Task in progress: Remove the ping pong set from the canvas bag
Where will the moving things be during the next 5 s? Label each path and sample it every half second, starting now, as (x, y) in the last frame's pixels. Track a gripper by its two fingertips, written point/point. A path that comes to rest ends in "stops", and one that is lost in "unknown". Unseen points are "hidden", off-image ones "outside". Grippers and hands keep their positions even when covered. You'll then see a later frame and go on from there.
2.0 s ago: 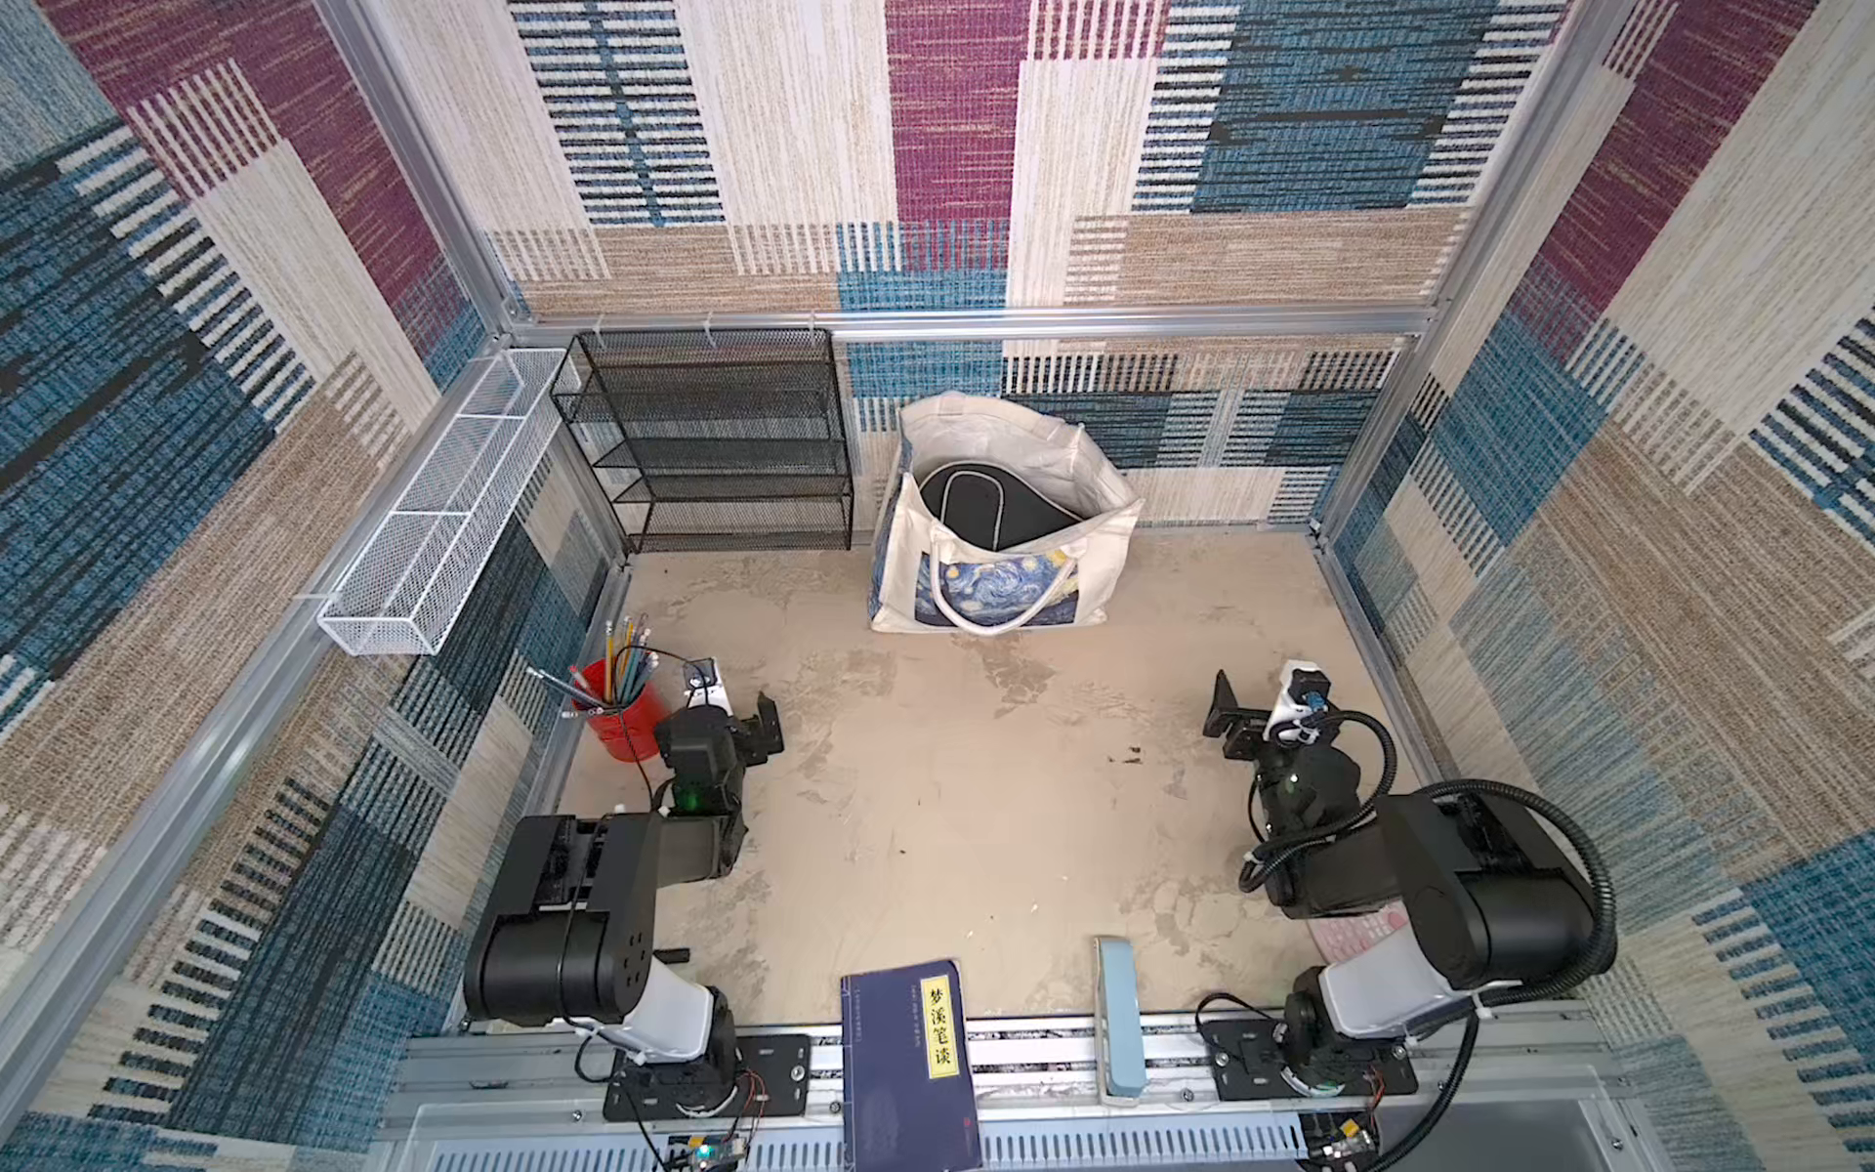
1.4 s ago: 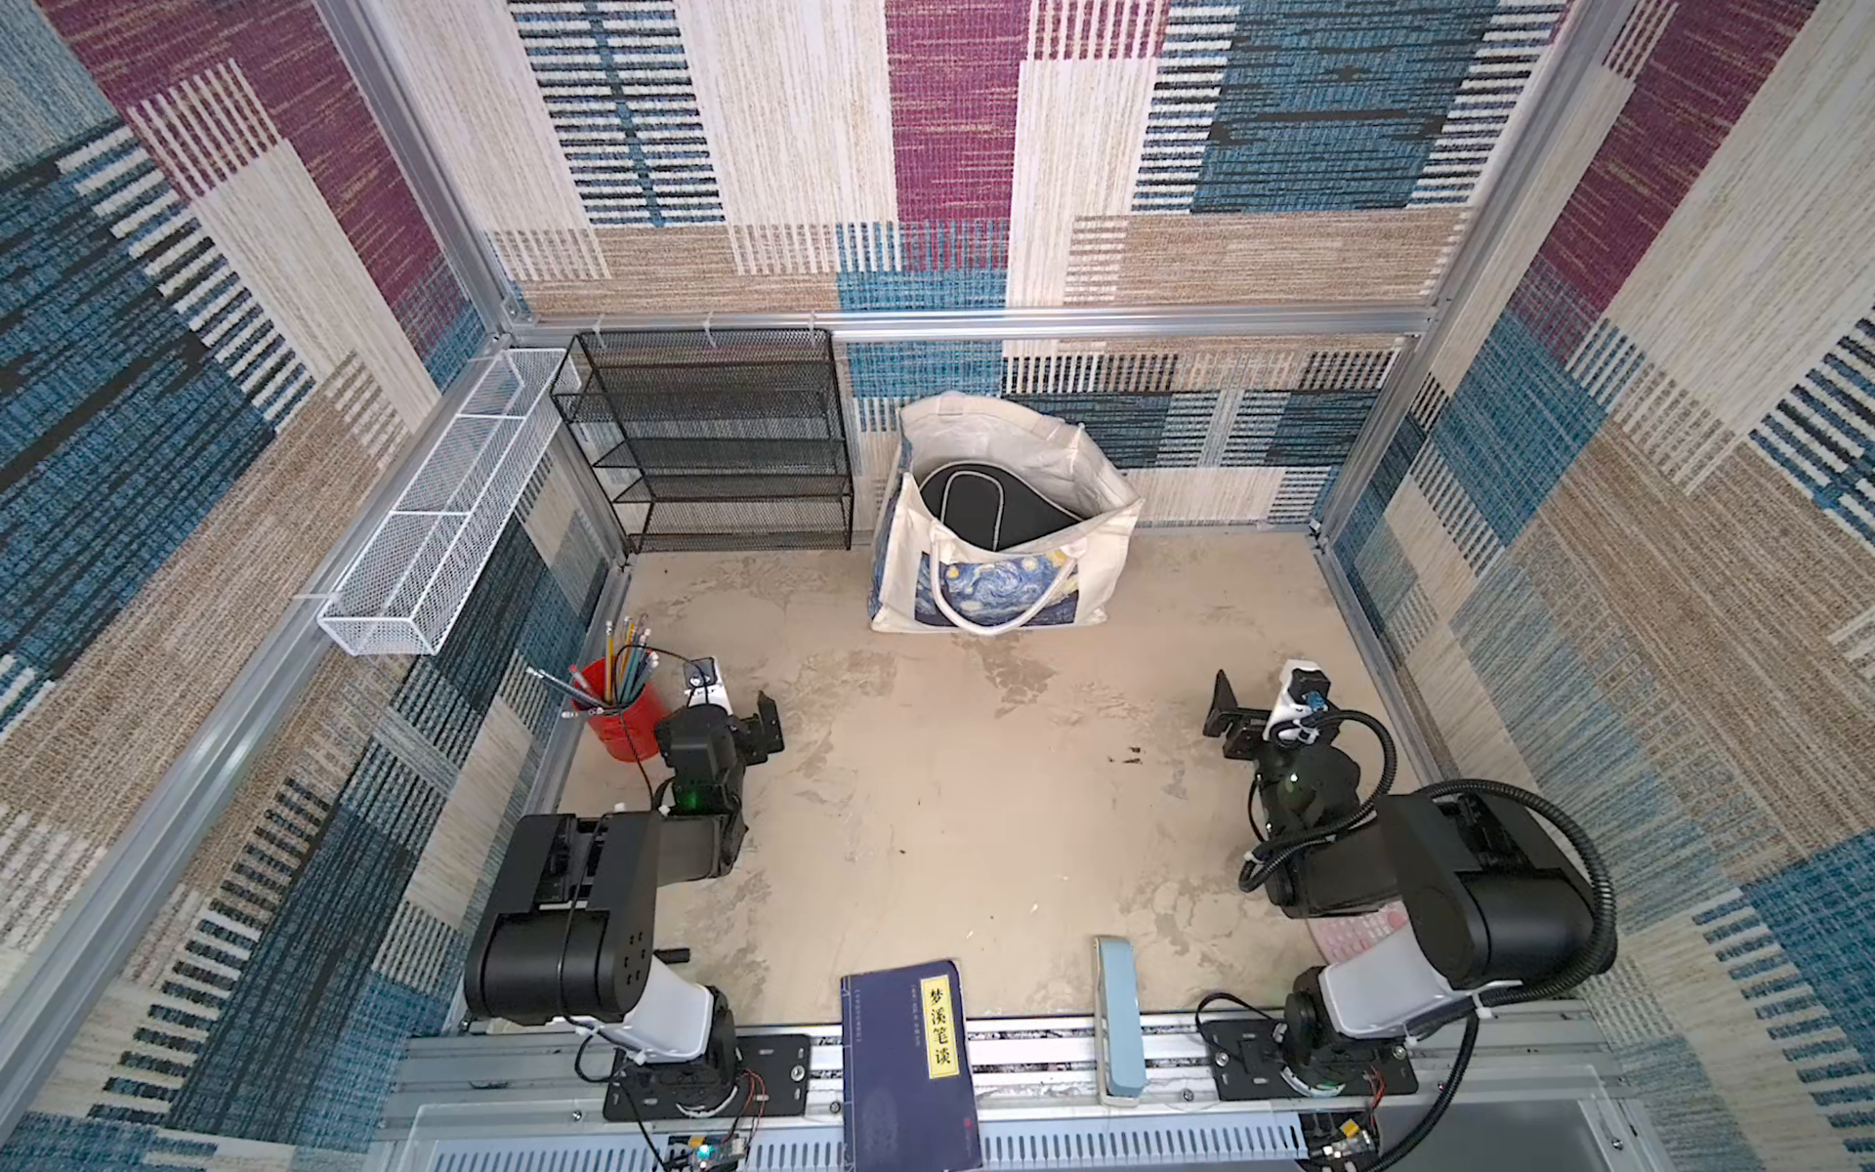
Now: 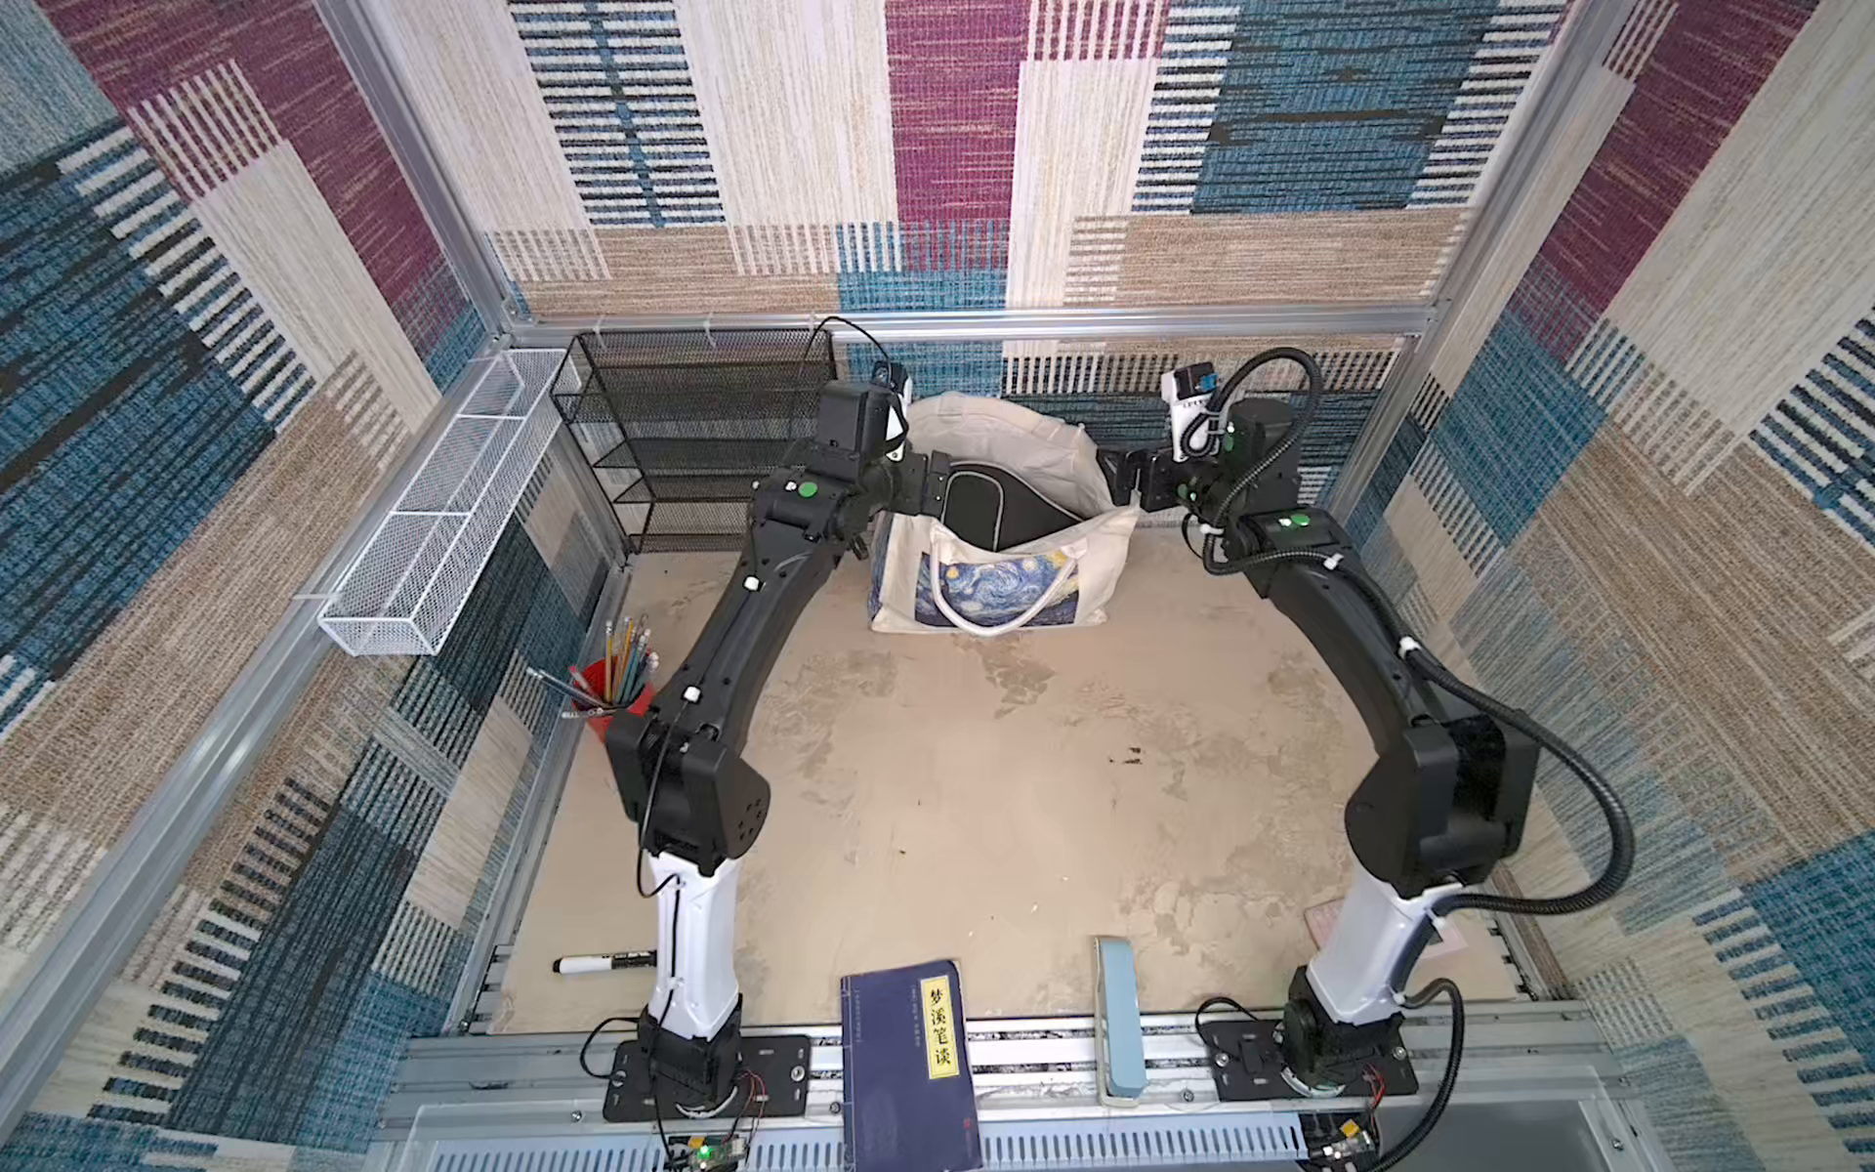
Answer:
canvas tote bag: (999, 522) (999, 522) (996, 532) (990, 611) (987, 636) (988, 636) (993, 639) (993, 645) stops
black paddle case: (996, 522) (996, 519) (988, 534) (973, 609) (981, 650) (982, 651) (988, 663) (990, 671) stops
robot's left gripper: (864, 455)/(939, 469) (894, 495)/(919, 500) (893, 517)/(897, 518) (865, 601)/(869, 603) (855, 531)/(929, 554) (878, 559)/(908, 569) (885, 569)/(888, 570) stops
robot's right gripper: (1103, 451)/(1170, 438) (1070, 455)/(1118, 443) (1108, 464)/(1111, 463) (1130, 555)/(1132, 555) (1108, 601)/(1111, 601) (1106, 607)/(1108, 606) (1097, 589)/(1143, 568) (988, 646)/(1029, 586) (974, 654)/(1009, 603) (979, 672)/(1004, 626) (996, 657)/(997, 656)

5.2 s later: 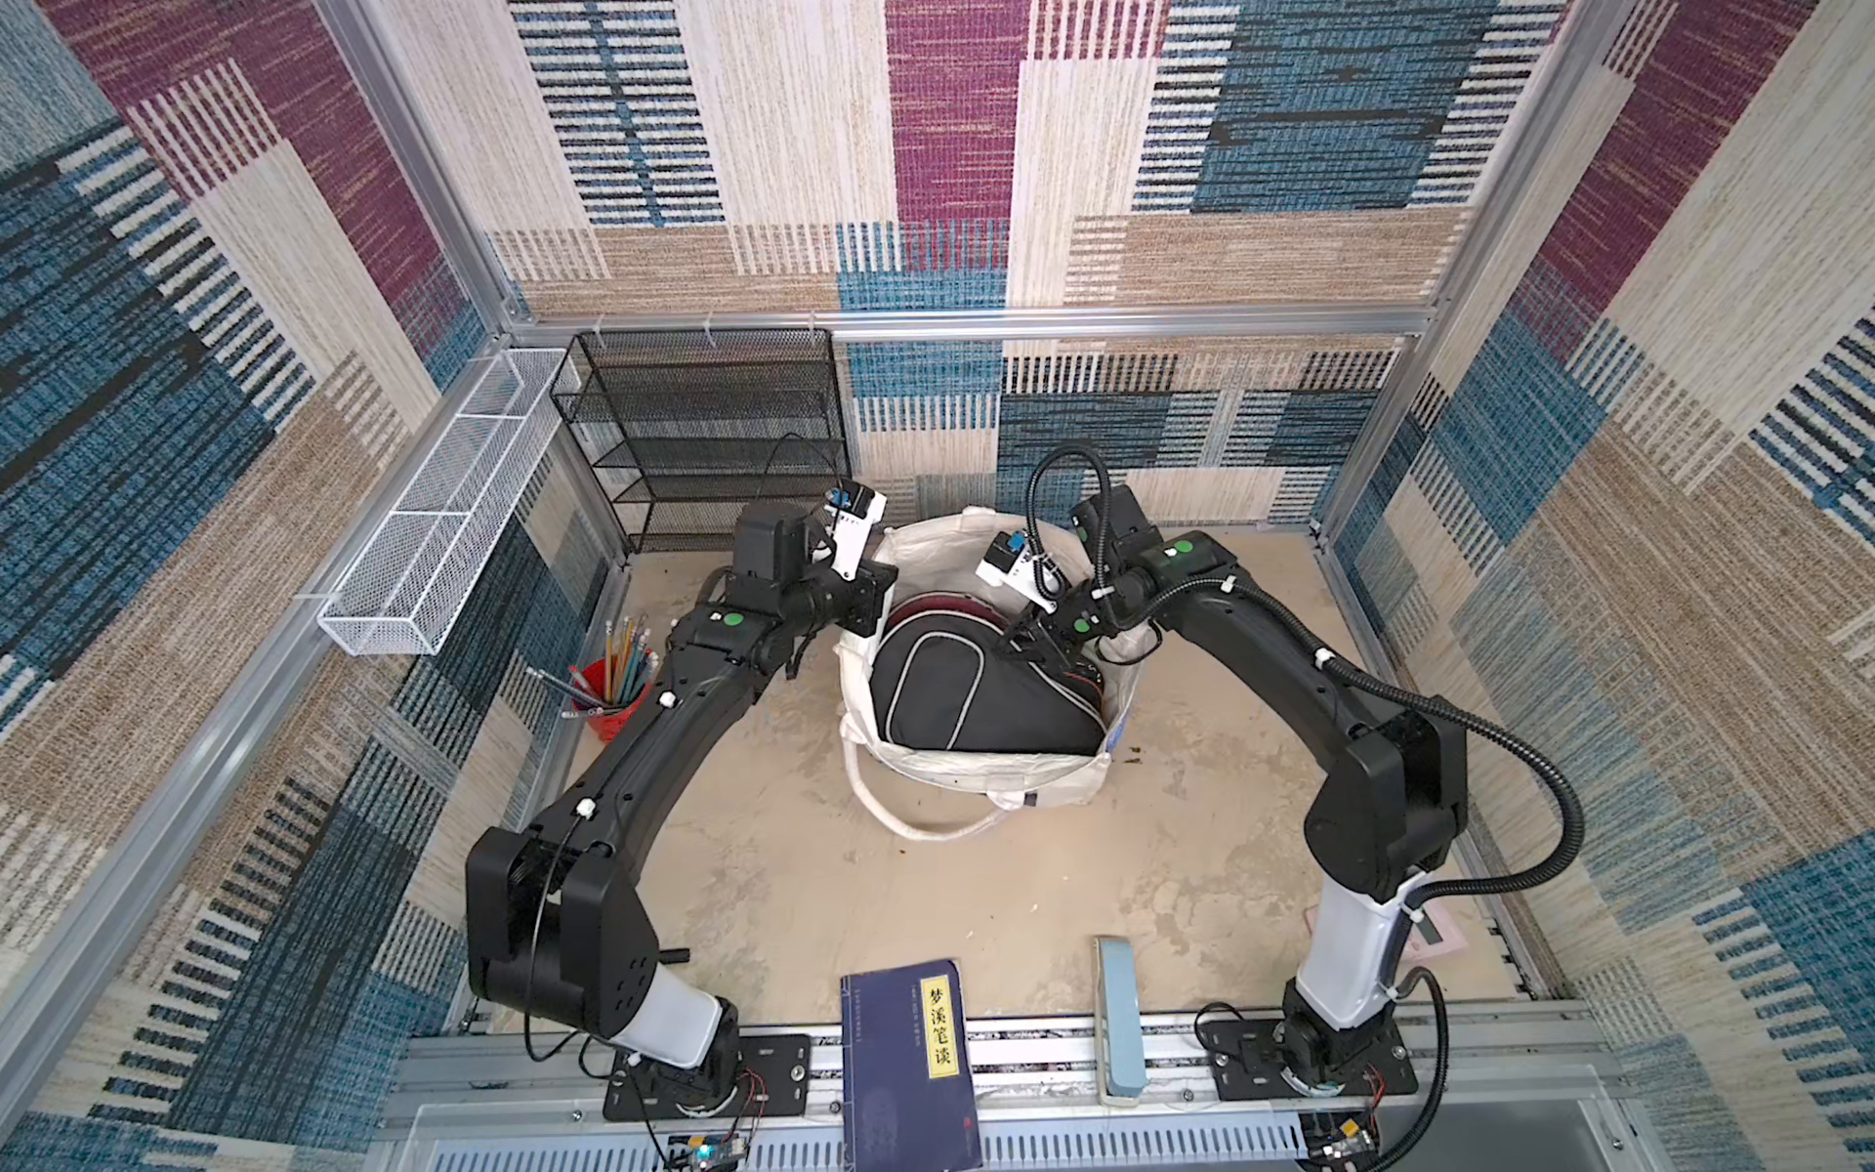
black paddle case: (979, 686) (993, 621) (1000, 589) (1003, 572) (996, 584) (1008, 565) (1125, 531) (1275, 595) (1255, 609) stops
robot's right gripper: (997, 651)/(999, 648) (1022, 572)/(1024, 569) (1047, 534)/(1051, 531) (1023, 563)/(1037, 545) (989, 606)/(1014, 563) (1008, 561)/(1017, 547) (1148, 424)/(1168, 413) (1285, 580)/(1304, 581) (1254, 595)/(1266, 596) (1260, 593)/(1267, 596) (1263, 582)/(1268, 586)

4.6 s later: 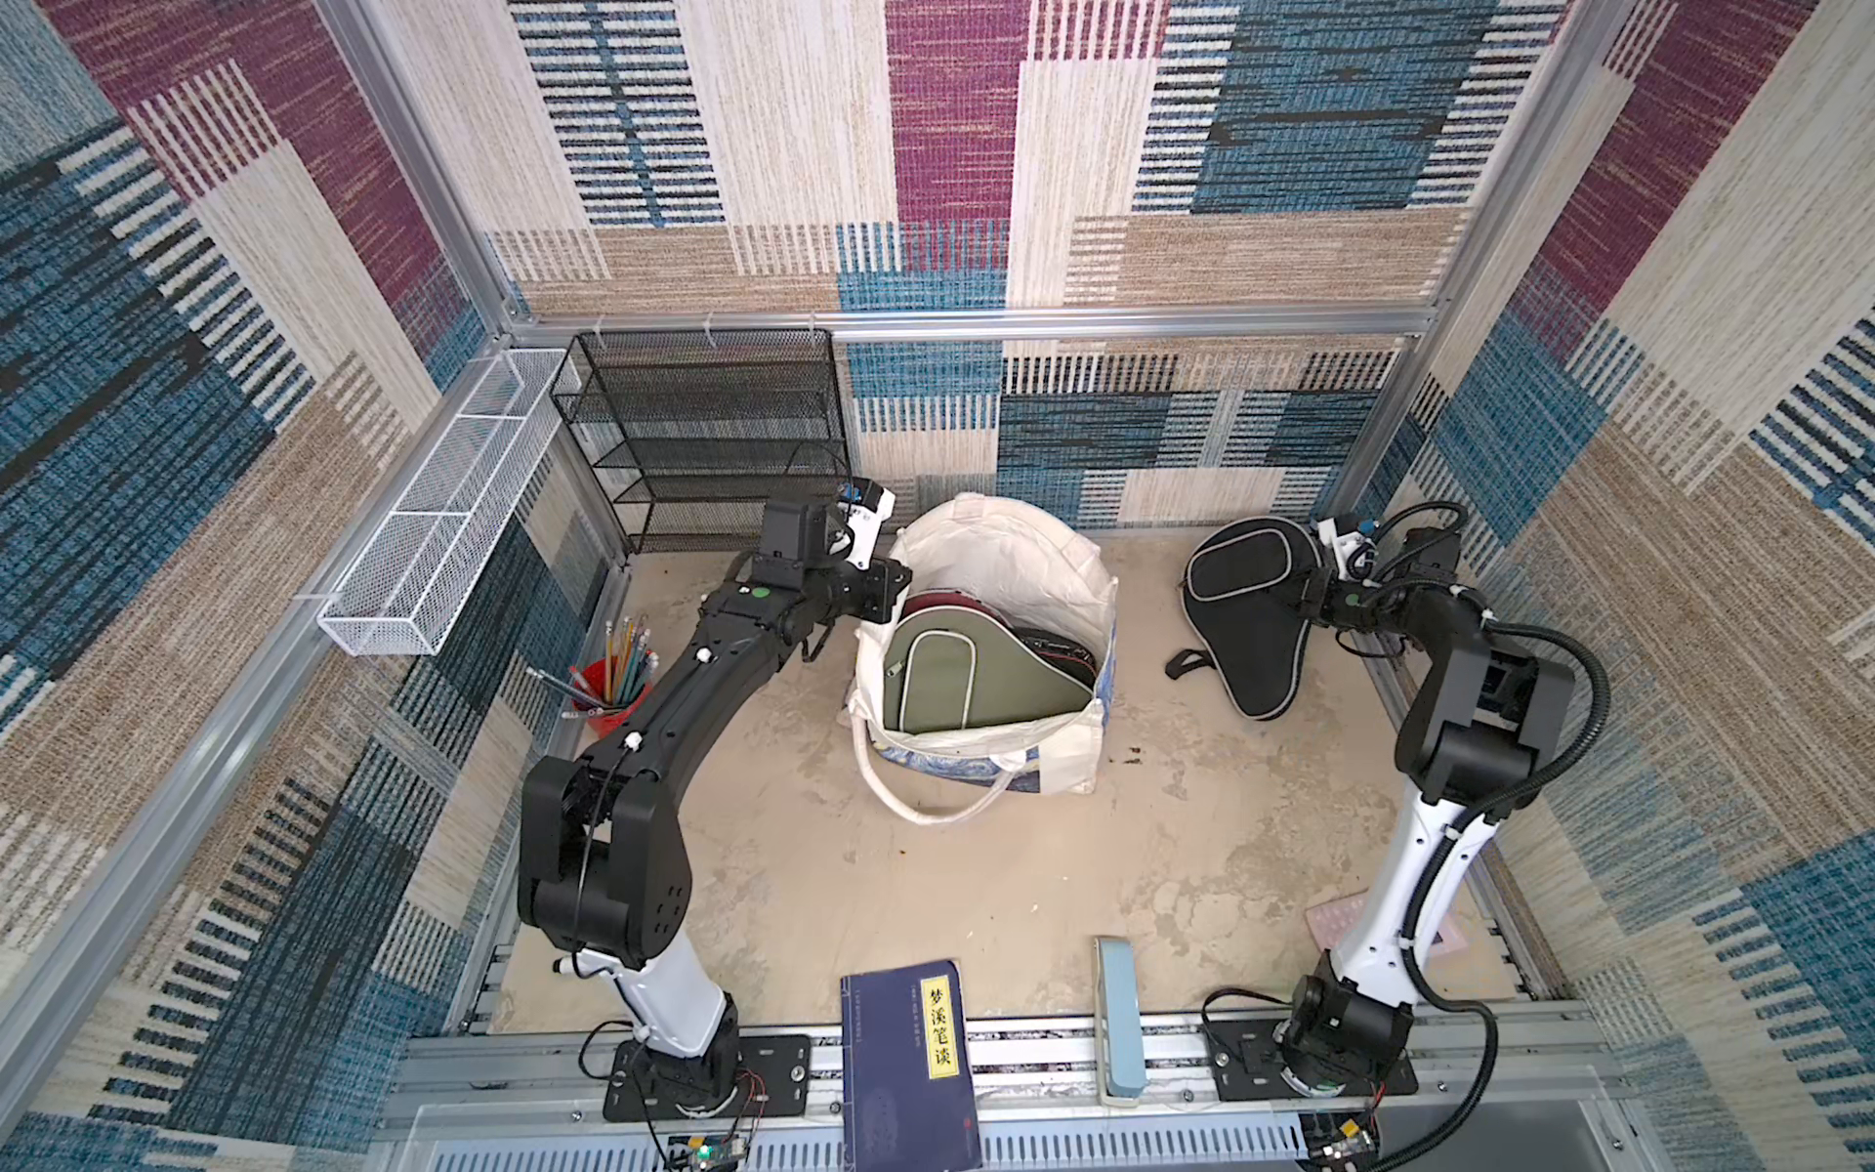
black paddle case: (1251, 607) (1253, 598) (1254, 601) (1254, 607) (1232, 600) (1189, 586) stops
robot's left gripper: (910, 575)/(912, 575) (913, 572)/(915, 573) (914, 570)/(916, 570) (913, 570)/(915, 571) (907, 570)/(909, 571) (898, 577)/(901, 578) (887, 611)/(890, 612) (886, 628)/(889, 628) (893, 623)/(896, 623) stops
robot's right gripper: (1264, 587)/(1271, 590) (1266, 577)/(1272, 582) (1279, 591)/(1306, 601) (1294, 578)/(1348, 592) (1239, 629)/(1295, 642) (1152, 590)/(1211, 575) (1100, 627)/(1155, 590) (1085, 638)/(1146, 608) (1183, 606)/(1221, 640) (1190, 609)/(1205, 646) (1200, 617)/(1208, 646)

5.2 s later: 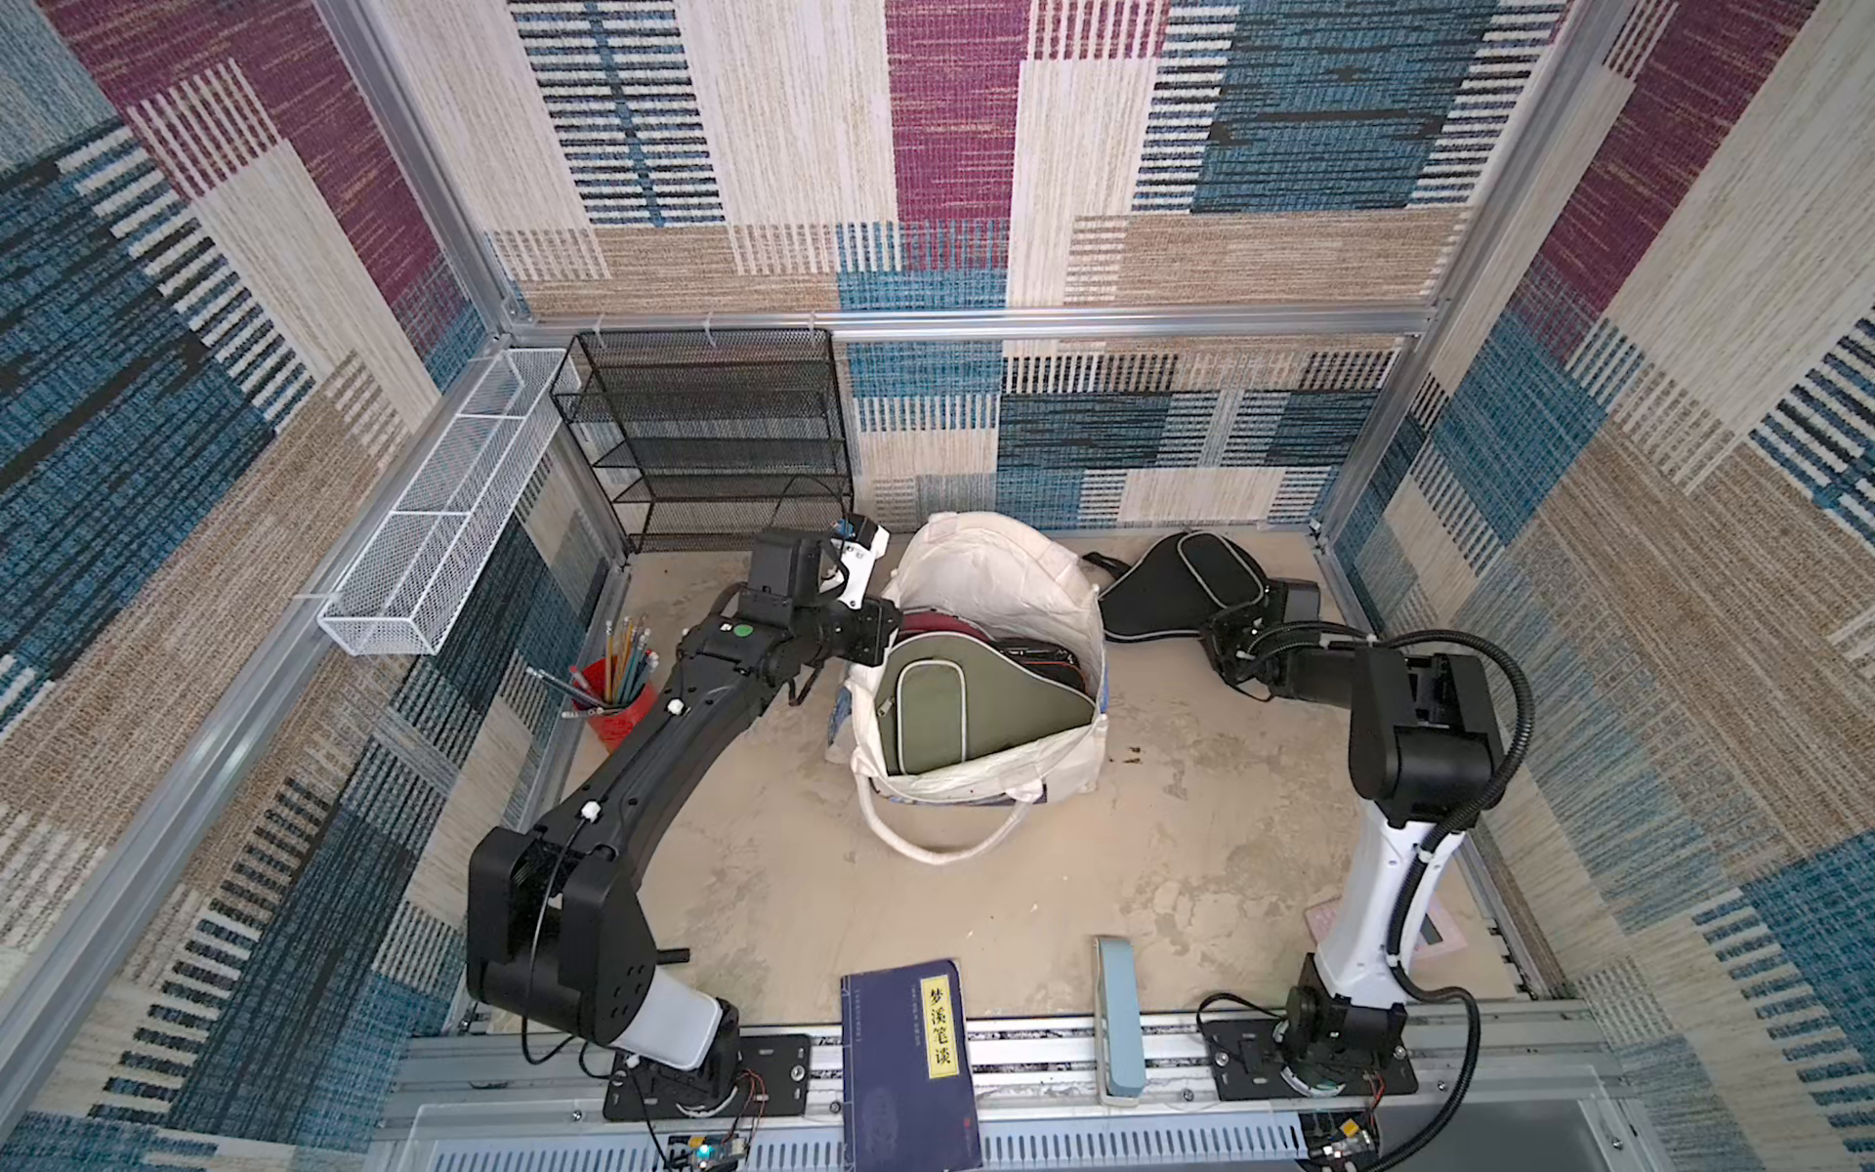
black paddle case: (1186, 586) (1216, 589) (1230, 589) (1251, 594) stops
robot's right gripper: (1202, 624)/(1207, 639) (1248, 616)/(1250, 619) (1281, 598)/(1284, 598) (1308, 601)/(1312, 601) (1303, 577)/(1368, 585) (1288, 612)/(1358, 626) (1134, 607)/(1198, 584) (962, 647)/(1006, 587) (947, 687)/(975, 639) (971, 685)/(978, 672) (991, 654)/(993, 651)

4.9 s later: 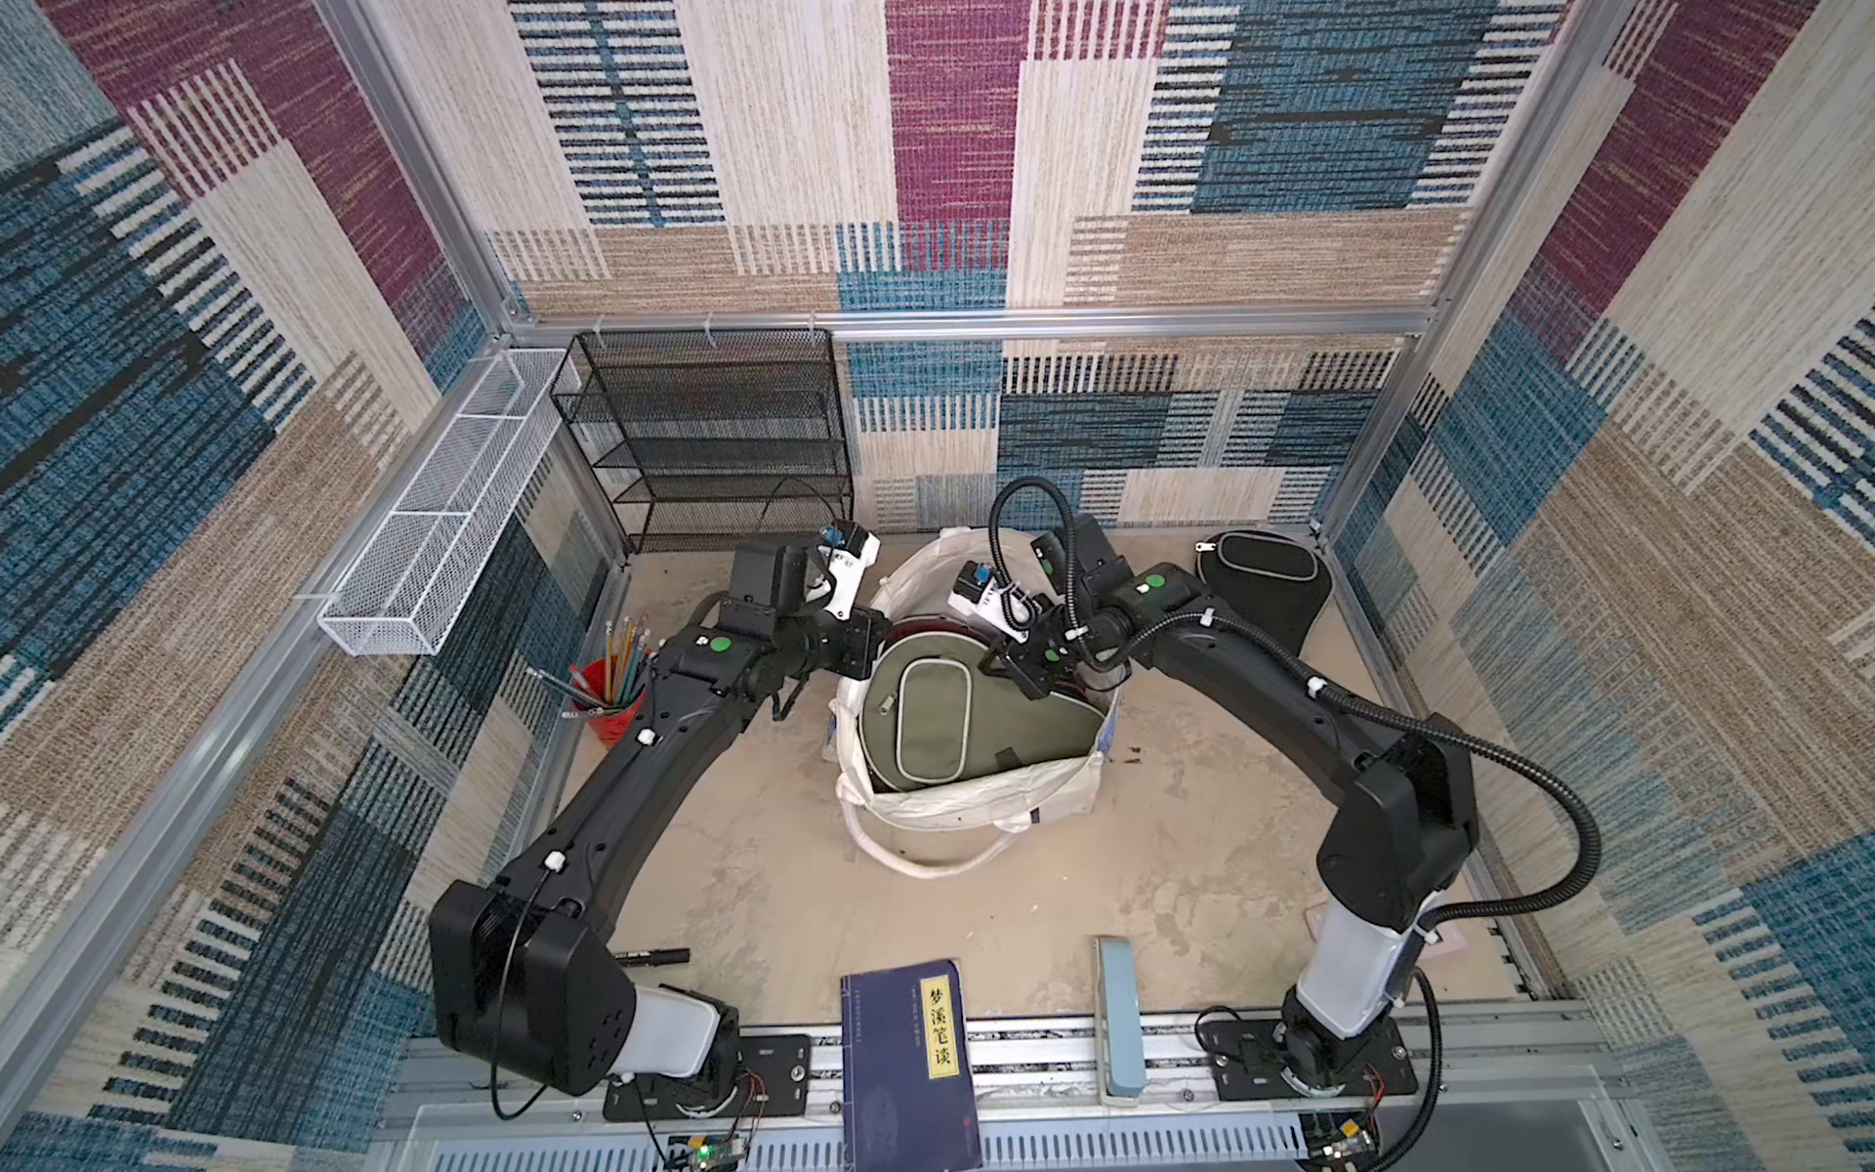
green paddle case: (970, 712) (990, 650) (999, 604) (990, 627) (984, 636) (1028, 563) (1178, 561) (1236, 691) (1229, 756) (1246, 784) (1265, 779)
robot's right gripper: (985, 667)/(987, 664) (1015, 604)/(1018, 600) (1030, 570)/(1033, 566) (1000, 647)/(1015, 619) (989, 647)/(991, 640) (1018, 584)/(1022, 578) (1218, 518)/(1226, 514) (1248, 687)/(1253, 688) (1243, 743)/(1247, 746) (1264, 781)/(1268, 785) (1278, 766)/(1290, 774)

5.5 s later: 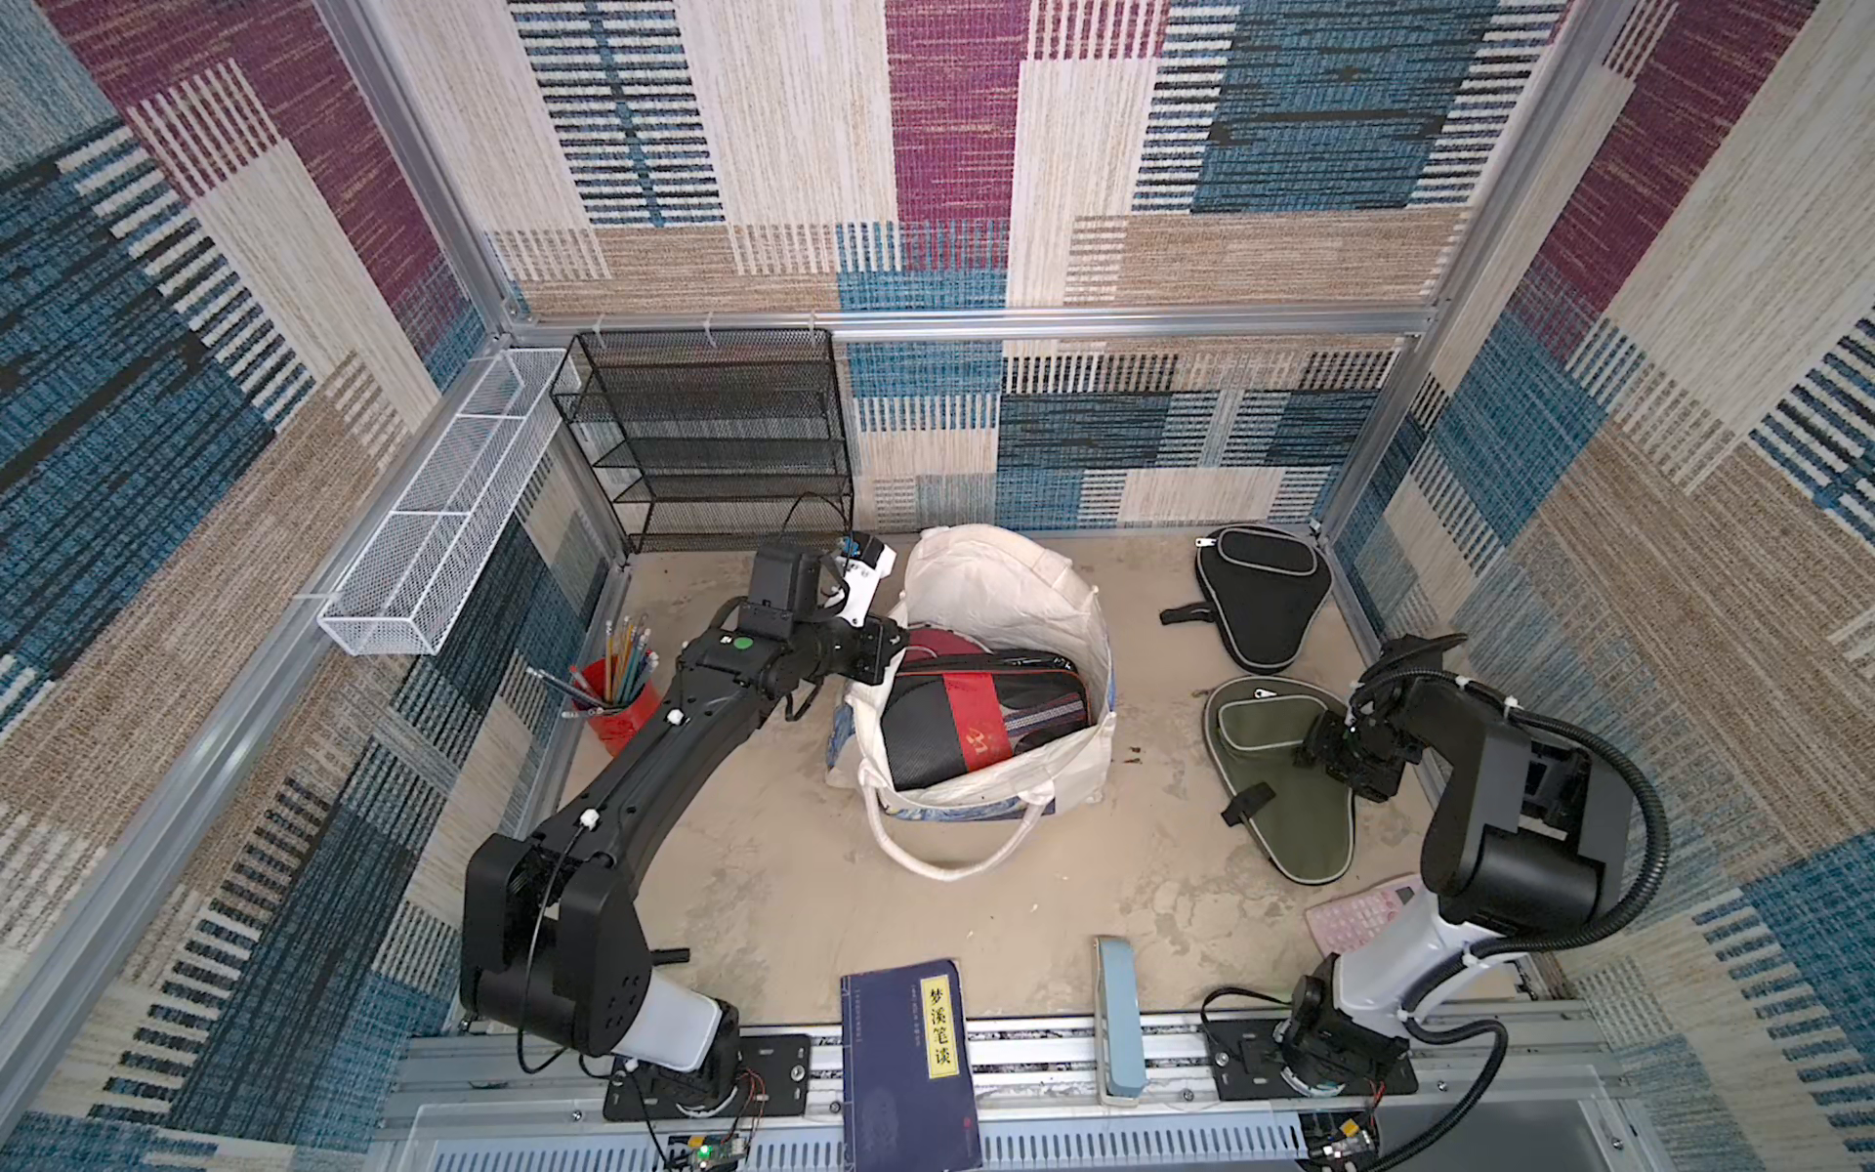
canvas tote bag: (976, 683) (976, 683) (976, 683) (976, 683) (960, 686) (939, 693) stops
red and black ping pong set: (976, 718) (976, 718) (976, 718) (974, 718) (959, 719) (940, 732) (934, 741) (929, 738) (936, 708) (936, 695) (934, 691)
robot's left gripper: (907, 639)/(909, 639) (907, 639)/(909, 640) (904, 638)/(906, 638) (884, 631)/(887, 632) (844, 617)/(847, 618) (831, 621)/(834, 622) (862, 638)/(865, 639) (867, 636)/(869, 637) (842, 624)/(845, 625) (843, 626)/(846, 626) (858, 630)/(861, 631)
robot's right gripper: (1299, 764)/(1343, 787) (1317, 729)/(1394, 762) (1270, 665)/(1349, 684) (1081, 606)/(1146, 571) (958, 688)/(987, 616) (915, 722)/(936, 658) (900, 711)/(918, 655) (911, 699)/(912, 697) (932, 663)/(933, 659) (956, 597)/(958, 593) (938, 650)/(949, 624)

